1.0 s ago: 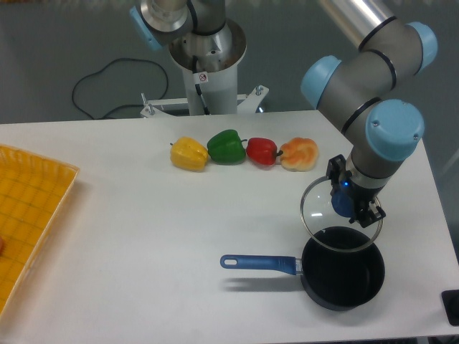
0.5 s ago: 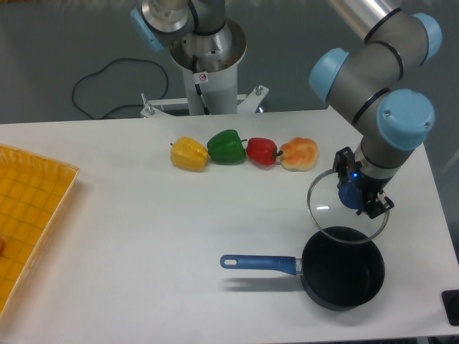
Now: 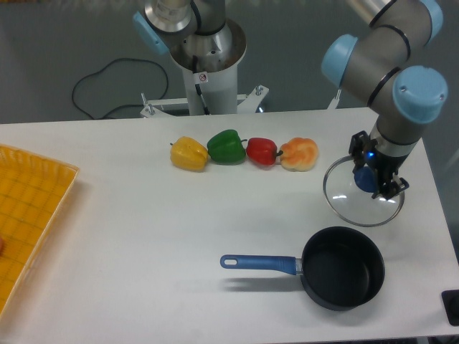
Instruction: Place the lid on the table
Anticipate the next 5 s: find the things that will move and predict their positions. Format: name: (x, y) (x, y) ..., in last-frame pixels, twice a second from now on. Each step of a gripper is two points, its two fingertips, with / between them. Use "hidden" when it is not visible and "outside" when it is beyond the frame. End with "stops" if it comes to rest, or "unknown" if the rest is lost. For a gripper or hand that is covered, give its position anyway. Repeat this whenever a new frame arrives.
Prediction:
glass lid with blue knob: (364, 191) (372, 184) (369, 185) (366, 187) (363, 187) (363, 188) (364, 189) (366, 191) (368, 192) stops
gripper: (375, 194)/(359, 173) (385, 185)/(370, 165) (380, 187)/(366, 168) (376, 189)/(362, 171) (374, 190)/(360, 171) (373, 191)/(360, 172) (374, 192)/(360, 173) (377, 195)/(363, 176) (379, 196)/(365, 177) stops

